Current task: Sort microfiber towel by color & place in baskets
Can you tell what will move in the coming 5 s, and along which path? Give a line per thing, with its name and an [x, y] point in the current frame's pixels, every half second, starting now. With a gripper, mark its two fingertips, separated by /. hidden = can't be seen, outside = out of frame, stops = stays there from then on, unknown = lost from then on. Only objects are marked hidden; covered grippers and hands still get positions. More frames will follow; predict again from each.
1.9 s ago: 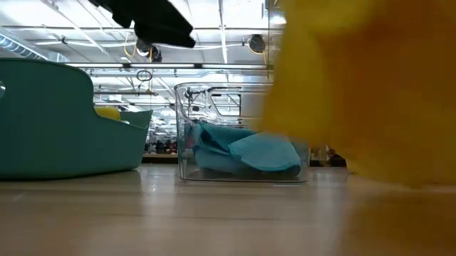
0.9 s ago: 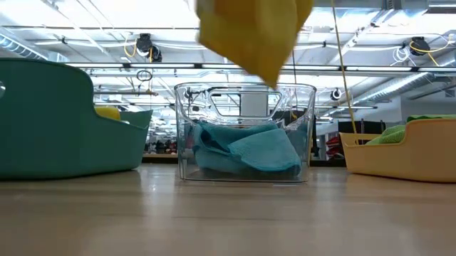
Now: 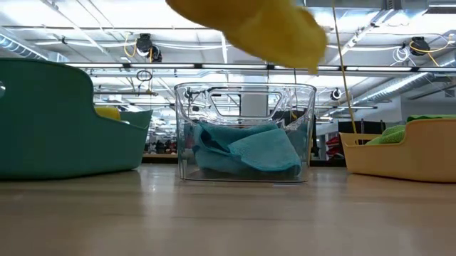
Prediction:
yellow microfiber towel: [256, 17] [232, 8] [225, 6] [212, 9] [200, 15] [194, 16] [190, 14] [207, 6] [166, 16] [91, 52] [60, 80]
robot's left gripper: outside outside outside outside outside outside outside outside outside [85, 62]/[83, 61] [45, 93]/[35, 85]
robot's right gripper: outside outside outside outside [224, 13]/[229, 27] outside outside outside outside outside/[212, 4] outside/[213, 5]

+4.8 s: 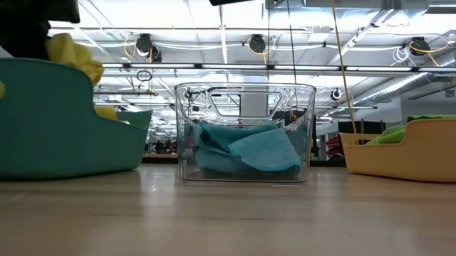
yellow microfiber towel: [64, 77] [53, 84] hidden hidden hidden hidden hidden hidden hidden hidden hidden
robot's left gripper: [60, 84]/[57, 82] [29, 76]/[3, 51] [56, 31]/outside [66, 102]/[65, 102] [86, 66]/[68, 59] [113, 14]/[102, 8] [109, 19]/[108, 19] [92, 32]/[92, 32] [87, 38]/[86, 38] [96, 47]/[96, 47] [95, 45]/[95, 45]
robot's right gripper: outside/[212, 3] [214, 6]/[217, 11] [216, 9]/[219, 13] [219, 10]/[221, 14] outside outside [320, 10]/[320, 11] [344, 58]/[344, 58] [362, 70]/[362, 70] [360, 80]/[360, 80] [371, 63]/[371, 63]

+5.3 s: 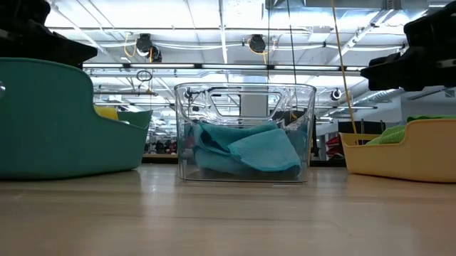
robot's left gripper: [94, 49]/[94, 49] [92, 44]/[92, 43] [92, 27]/[92, 26] [93, 40]/[93, 40] [106, 50]/[105, 50] [111, 56]/[111, 56] [106, 56]/[106, 56] stops

